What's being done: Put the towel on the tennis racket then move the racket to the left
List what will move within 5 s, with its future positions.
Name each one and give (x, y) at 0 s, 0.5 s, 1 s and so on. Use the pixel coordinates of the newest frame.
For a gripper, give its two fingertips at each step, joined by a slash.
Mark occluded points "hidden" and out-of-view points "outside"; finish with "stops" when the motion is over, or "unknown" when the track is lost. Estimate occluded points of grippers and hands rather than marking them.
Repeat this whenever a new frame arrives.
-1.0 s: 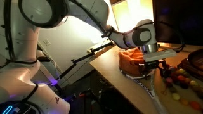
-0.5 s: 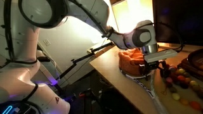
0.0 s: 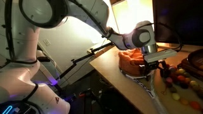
orange towel: (133, 62) (133, 62) (128, 66) (126, 67) (124, 66) (123, 65) (123, 64) (124, 63) (125, 63) stops
tennis racket: (143, 78) (145, 78) (148, 80) (147, 79) (146, 76) (146, 73) (146, 72) (147, 74) (148, 77) (150, 81) (148, 79)
gripper: (162, 77)/(148, 81) (159, 78)/(152, 80) (157, 78)/(154, 79) (157, 75)/(154, 76) (155, 71)/(152, 72) (154, 69)/(151, 70) (154, 67)/(151, 68) (158, 67)/(154, 68) (162, 74)/(157, 74) (161, 78)/(157, 78) (159, 77)/(154, 77)

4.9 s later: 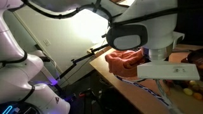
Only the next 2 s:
tennis racket: (149, 81) (145, 76) (144, 79) stops
gripper: (160, 79)/(155, 79) (154, 72)/(150, 73) (152, 75)/(149, 75) (153, 78)/(150, 78) (157, 76)/(150, 76)

